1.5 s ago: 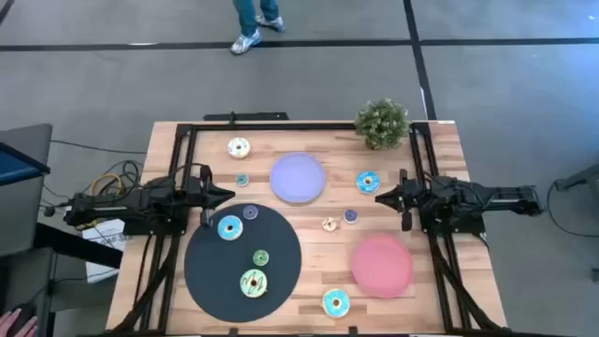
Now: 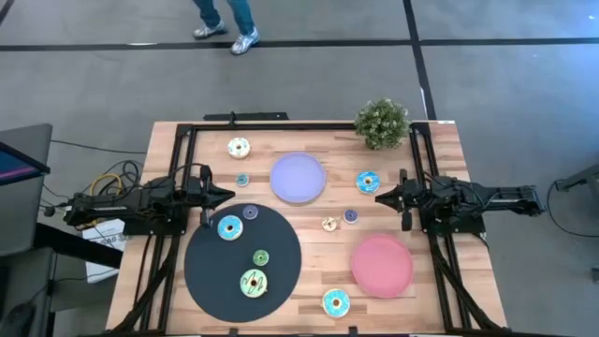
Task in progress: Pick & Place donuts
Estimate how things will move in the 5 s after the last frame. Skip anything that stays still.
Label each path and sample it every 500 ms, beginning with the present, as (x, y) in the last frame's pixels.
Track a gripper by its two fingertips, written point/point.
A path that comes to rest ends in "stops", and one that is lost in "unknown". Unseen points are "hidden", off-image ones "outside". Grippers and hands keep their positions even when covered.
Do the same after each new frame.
robot's left gripper: (236, 193)/(236, 194) (236, 193)/(236, 194) (236, 192)/(236, 195) (232, 173)/(237, 186) (230, 151)/(241, 159) (225, 143)/(238, 147) (223, 147)/(235, 150) (227, 142)/(239, 145) (230, 140)/(242, 143) (233, 143)/(244, 146) (235, 144)/(242, 145)

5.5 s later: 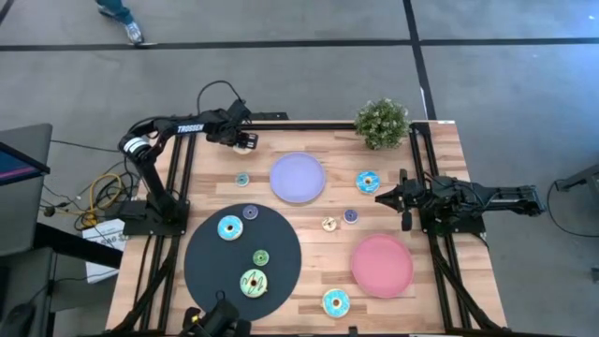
white sprinkled donut: (241, 144) (260, 139) (287, 156) (294, 162) (310, 166) (296, 168) (291, 167) stops
robot's left gripper: (236, 143)/(243, 144) (255, 139)/(262, 141) (287, 150)/(292, 154) (287, 158)/(292, 162) (304, 159)/(309, 164) (291, 163)/(296, 169) (283, 160)/(288, 166) (286, 159)/(291, 165) (284, 157)/(292, 166) (284, 157)/(292, 167) (280, 148)/(288, 158)

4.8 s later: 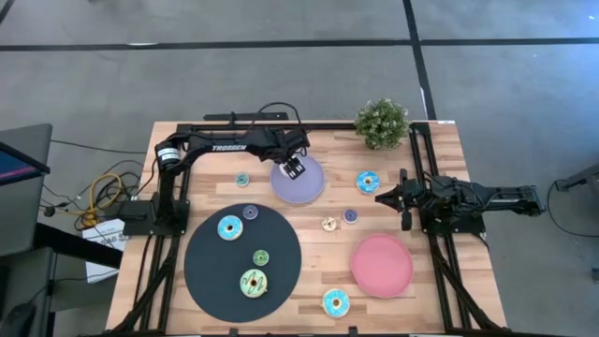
robot's left gripper: (284, 151)/(292, 161) (278, 151)/(283, 157) (257, 165)/(257, 165) (244, 162)/(247, 166) (240, 158)/(251, 170) (236, 175)/(246, 188) (223, 200)/(233, 213) (219, 210)/(227, 224) (225, 208)/(232, 222) (224, 212)/(232, 226) (225, 214)/(232, 228)

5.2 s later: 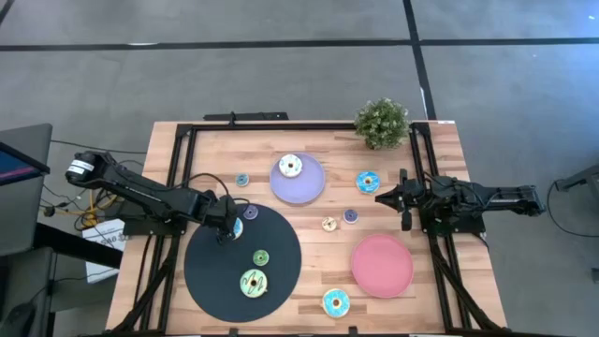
light blue sprinkled donut: (230, 227) (229, 227) (229, 227) (265, 208) (300, 189) (314, 177) stops
robot's left gripper: (225, 215)/(232, 227) (226, 218)/(230, 226) (227, 217)/(231, 225) (262, 195)/(265, 204) (308, 176)/(310, 185) (312, 163)/(315, 171) (310, 166)/(314, 174) (309, 164)/(313, 172) (307, 163)/(312, 174) (310, 153)/(315, 164) (292, 174)/(292, 174)

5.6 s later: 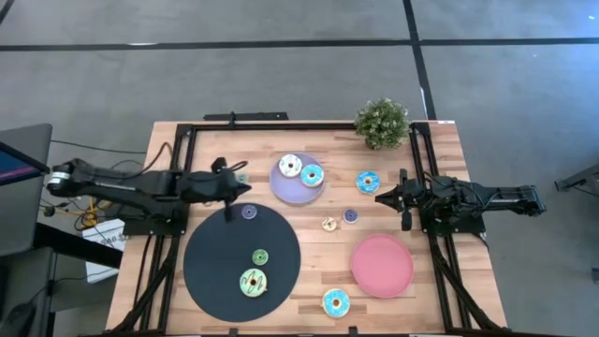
robot's left gripper: (251, 187)/(251, 187) (243, 194)/(243, 194) (244, 195)/(244, 195) stops
robot's right gripper: (375, 200)/(375, 199) (371, 186)/(371, 186) (352, 180)/(353, 178) (350, 210)/(358, 199) (346, 223)/(357, 209) (346, 223)/(357, 210) (345, 223)/(355, 211) (346, 223)/(355, 211) (346, 223)/(355, 211) (349, 222)/(356, 212) (363, 230)/(372, 221)

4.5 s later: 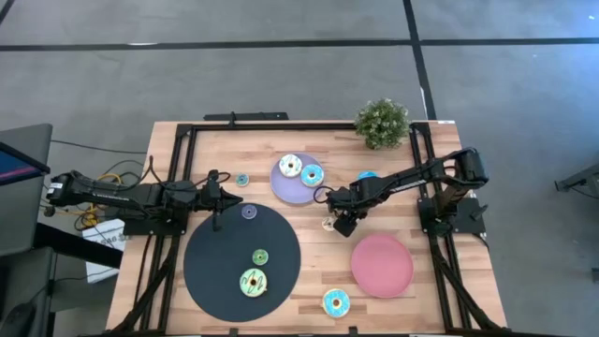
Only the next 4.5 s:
robot's left gripper: (243, 199)/(243, 199) (243, 200)/(243, 200) (243, 199)/(243, 199) (244, 197)/(244, 197) (244, 197)/(244, 197) (244, 197)/(244, 197) (244, 197)/(244, 197) (244, 197)/(244, 197) (243, 186)/(244, 189) (239, 175)/(245, 188)
robot's right gripper: (349, 222)/(356, 212) (363, 230)/(372, 221) (386, 261)/(397, 255) (391, 267)/(405, 262) (382, 259)/(397, 252) (337, 223)/(346, 208) (320, 219)/(327, 205) (326, 217)/(334, 204) (349, 204)/(358, 192) (358, 199)/(367, 188)

